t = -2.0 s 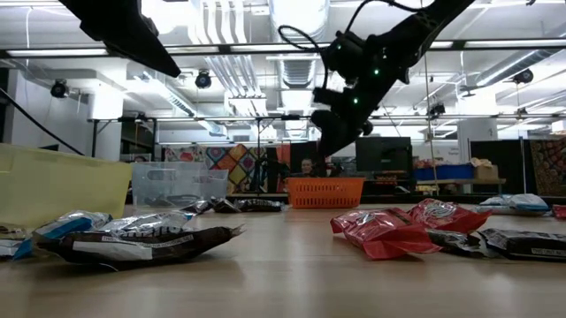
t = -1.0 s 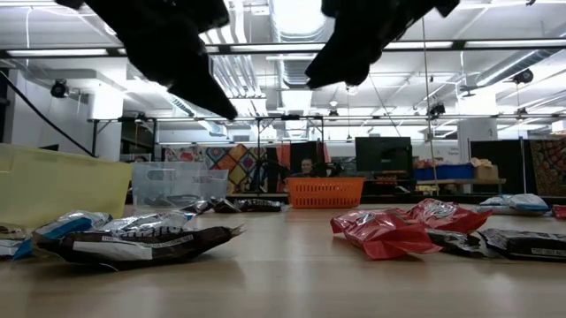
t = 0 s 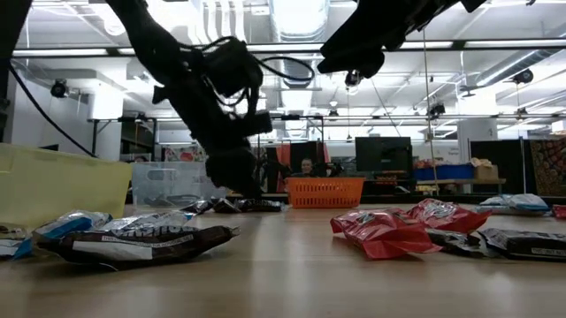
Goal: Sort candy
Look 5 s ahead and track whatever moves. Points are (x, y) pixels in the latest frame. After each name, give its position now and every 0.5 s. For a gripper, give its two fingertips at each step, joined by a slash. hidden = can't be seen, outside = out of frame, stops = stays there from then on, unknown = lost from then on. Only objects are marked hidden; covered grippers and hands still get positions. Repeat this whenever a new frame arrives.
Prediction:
dark brown candy bar: (259, 206) (264, 198) (271, 187) (205, 162) (139, 137) (73, 112) (137, 127) (184, 146) (185, 176) (182, 196) (181, 199)
robot's left gripper: (257, 189)/(259, 199) (255, 201)/(256, 207) (267, 184)/(267, 184) (254, 86)/(254, 86) (182, 68)/(182, 68) (70, 109)/(70, 109) (153, 112)/(153, 112) (188, 143)/(188, 143) (185, 164)/(186, 165) (192, 139)/(194, 136) (200, 78)/(199, 74)
robot's right gripper: (323, 54)/(320, 68) (322, 54)/(319, 68) (322, 54)/(319, 68) (326, 65)/(325, 80) (331, 82)/(331, 96) (325, 119)/(327, 129) (320, 113)/(323, 124) (315, 106)/(317, 117) (315, 106)/(318, 117) (318, 116)/(328, 131) (421, 164)/(434, 161)

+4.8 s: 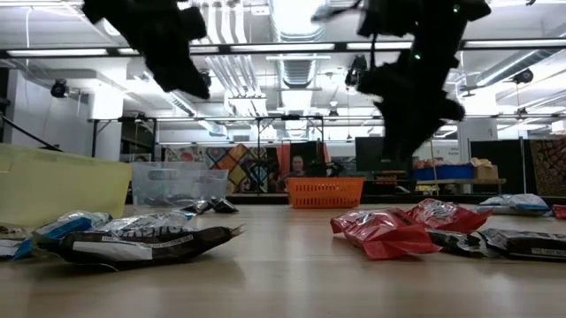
blue and silver candy bar: hidden hidden hidden hidden hidden hidden hidden hidden (363, 206) (310, 97) (278, 30)
robot's left gripper: (205, 97)/(205, 92) (188, 55)/(186, 51) (181, 58)/(178, 53) (187, 78)/(184, 74) (190, 77)/(187, 73) (192, 74)/(189, 71) (198, 66)/(196, 62) (199, 65)/(197, 60) (209, 55)/(206, 50) (226, 34)/(222, 24) (253, 14)/outside
robot's right gripper: (387, 156)/(401, 159) (433, 174)/(444, 170) (437, 197)/(438, 197) (434, 206)/(434, 206) (366, 180)/(366, 180) (375, 171)/(372, 171) (377, 187)/(371, 183) (395, 240)/(386, 234) (372, 217)/(372, 217) (310, 94)/(309, 96) (269, 18)/(268, 20)

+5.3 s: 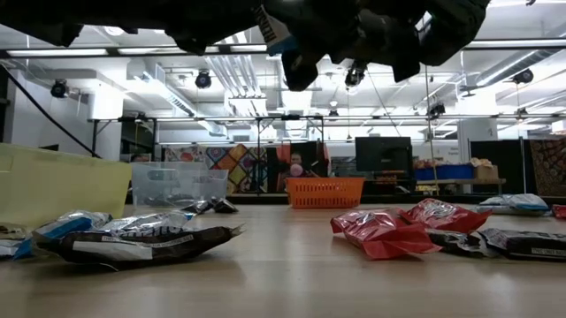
blue and silver candy bar: (272, 19) (230, 31) (164, 56) (34, 123) hidden hidden hidden hidden hidden hidden hidden
dark brown candy bar: (225, 206) (225, 206) (225, 206) (225, 206) (225, 206) (225, 206) (225, 206) (227, 206) (237, 188) (255, 105) (269, 7)
robot's left gripper: (268, 10)/outside (265, 1)/outside (157, 55)/(157, 55) (32, 135)/(32, 135) (47, 145)/(43, 145) (146, 73)/(144, 72) (142, 74)/(141, 75) (140, 83)/(139, 85) (159, 68)/(154, 62) (182, 35)/(175, 26) outside
robot's right gripper: (266, 14)/(265, 15) (264, 17)/(260, 25) (265, 58)/(261, 82) (264, 64)/(261, 87) (282, 97)/(286, 120) (267, 130)/(279, 137) (228, 179)/(242, 182) (225, 211)/(239, 212) (236, 206)/(236, 206) (262, 113)/(262, 113) (262, 6)/(262, 7)

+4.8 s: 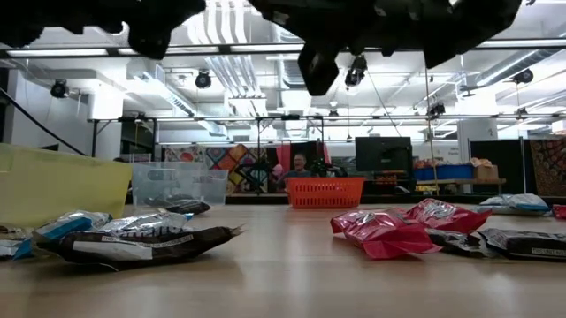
dark brown candy bar: (270, 9) (268, 3) (265, 5) (262, 7) (177, 111) (181, 168) (180, 196) stops
blue and silver candy bar: (501, 208) (501, 208) (501, 208) (501, 208) (501, 208) (501, 208) (501, 208) (501, 208) (501, 208) (493, 207) (471, 204)
blue and silver candy bar: (523, 204) (523, 204) (523, 204) (523, 204) (523, 204) (523, 204) (523, 204) (523, 204) (523, 204) (515, 204) (498, 203)
robot's left gripper: (201, 1)/outside outside outside outside (183, 110)/(183, 110) (184, 151)/(189, 153) (200, 132)/(206, 133) (210, 101)/(210, 99) (214, 96)/(213, 94) (202, 117)/(202, 115) (203, 116)/(202, 111)
robot's right gripper: (266, 13)/(266, 13) outside outside (260, 0)/(258, 16) (285, 62)/(292, 77) (286, 73)/(293, 88) (310, 103)/(319, 115) (455, 165)/(461, 161) (490, 199)/(492, 193) (483, 217)/(482, 211) (451, 204)/(451, 204)

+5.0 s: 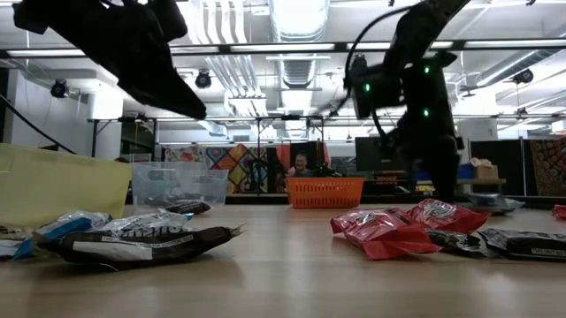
blue and silver candy bar: (471, 204) (392, 195) hidden hidden hidden (364, 210) (361, 189) (353, 139) (342, 100) (314, 79) (239, 83)
robot's left gripper: (203, 116)/(202, 111) (214, 83)/(211, 73) (229, 96)/(227, 87) (226, 87)/(221, 76) (229, 81)/(224, 68) (231, 75)/(226, 62) (230, 74)/(224, 64) (254, 63)/(251, 60) (295, 76)/(301, 81) (322, 83)/(329, 89) (320, 84)/(321, 85)
robot's right gripper: (451, 204)/(451, 204) (368, 149)/(368, 149) (354, 161)/(354, 161) (379, 186)/(379, 186) (382, 207)/(388, 204) (387, 238)/(391, 235) (377, 204)/(378, 204) (358, 136)/(359, 138) (349, 97)/(349, 101) (337, 78)/(337, 82) (334, 73)/(334, 87)

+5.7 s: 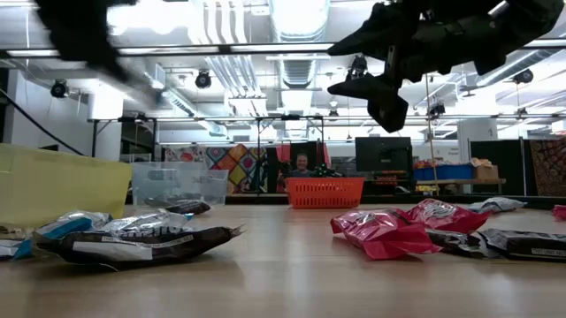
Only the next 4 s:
dark brown candy bar: (187, 208) (187, 208) (187, 208) (187, 208) (187, 208) (187, 208) (201, 186) (206, 152) (185, 123)
robot's left gripper: (124, 81)/(124, 80) (17, 133)/(17, 134) (40, 128)/(28, 133) (179, 112)/(178, 114) (191, 160)/(198, 165) (192, 199)/(200, 208) (197, 209)/(199, 212) (224, 143)/(224, 143) (189, 121)/(189, 121)
robot's right gripper: (329, 56)/(329, 88) (329, 57)/(328, 88) (319, 64)/(322, 92) (312, 67)/(318, 87) (318, 77)/(323, 95) (318, 79)/(323, 97) (319, 79)/(324, 97) (323, 55)/(326, 75) (321, 65)/(325, 84)

